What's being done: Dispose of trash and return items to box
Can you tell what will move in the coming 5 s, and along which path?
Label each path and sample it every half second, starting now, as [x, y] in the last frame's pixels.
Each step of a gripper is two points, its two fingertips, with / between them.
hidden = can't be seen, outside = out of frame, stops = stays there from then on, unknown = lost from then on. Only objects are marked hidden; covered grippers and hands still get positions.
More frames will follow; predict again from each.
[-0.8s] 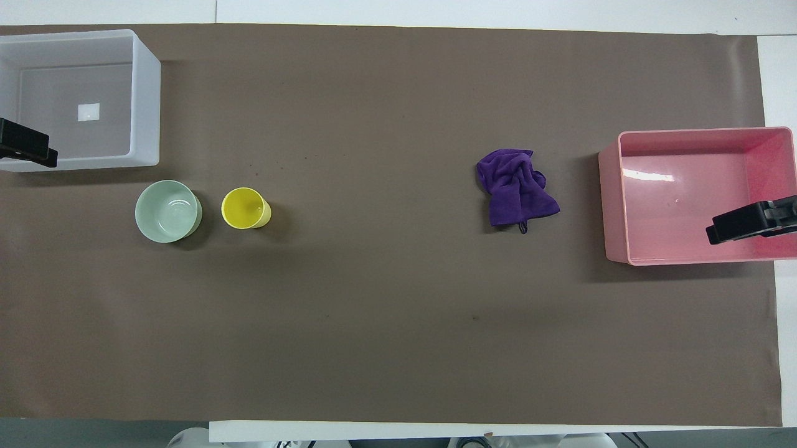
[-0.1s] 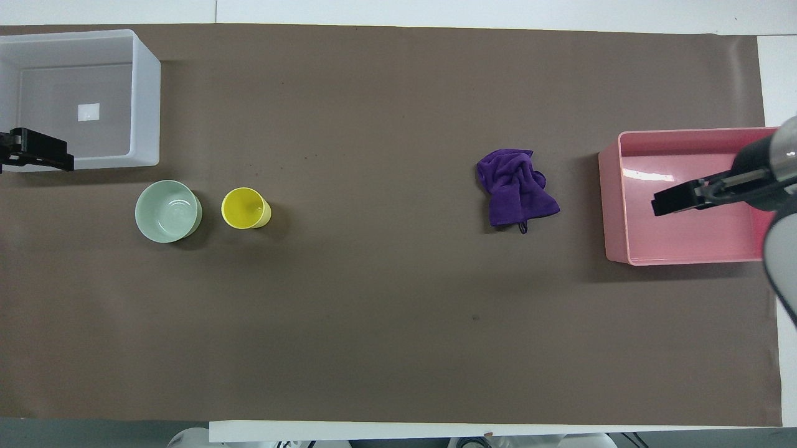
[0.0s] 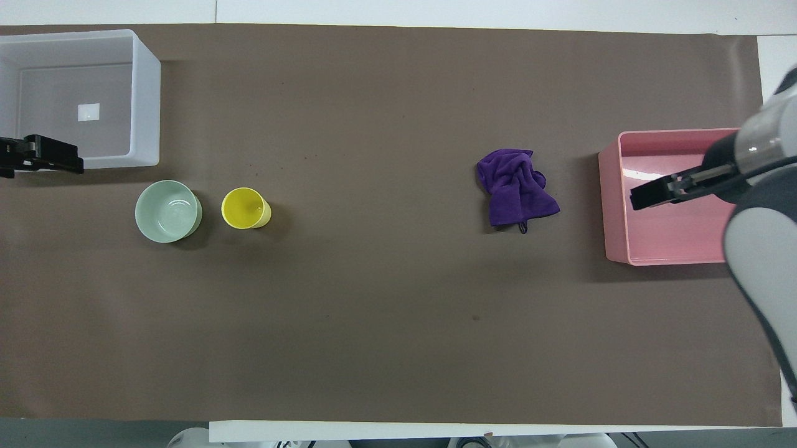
pale green bowl: [168, 212] [168, 212] [169, 212] [158, 202] [90, 138] [95, 103] [106, 105] hidden [106, 105] stops
yellow cup: [247, 208] [247, 208] [247, 208] [247, 208] [247, 208] [247, 208] [247, 208] [247, 208] [247, 208] [239, 201] [143, 147]
purple cloth: [516, 188] [516, 188] [516, 188] [518, 186] [542, 175] [632, 168] [721, 197] [681, 208] [669, 214] stops
robot's left gripper: [72, 164]/[6, 168] [148, 208]/[98, 215] [170, 218]/[143, 223] [135, 216]/[133, 217] [60, 149]/[58, 150] [83, 121]/[82, 122] [80, 95]/[57, 108] [186, 163]/[136, 175] [237, 208]/[194, 217] [225, 214]/[222, 214] [136, 151]/[135, 152]
robot's right gripper: [701, 189]/[639, 204] [564, 163]/[517, 174] [537, 185]/[507, 193] [524, 190]/[522, 190] [557, 173]/[554, 174] [667, 166]/[663, 166] [746, 198]/[742, 198] [707, 208]/[700, 208] [720, 198]/[678, 199] [693, 175]/[637, 183] [746, 192]/[681, 202]

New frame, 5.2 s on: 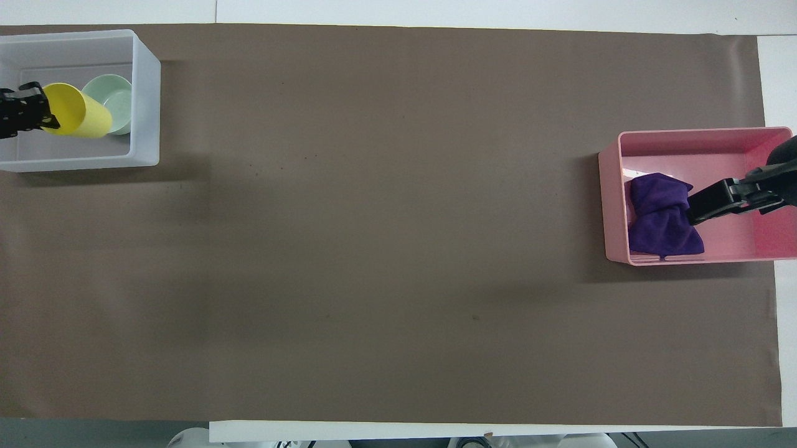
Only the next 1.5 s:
yellow cup: [76, 111] [105, 107] stops
robot's left gripper: [46, 119]/[44, 120] [86, 116]/[85, 116] [88, 106]/[59, 122] [71, 157]/[8, 179]
robot's right gripper: [761, 210]/[693, 220] [768, 227]/[699, 238] [755, 218]/[689, 227] [754, 213]/[689, 222]

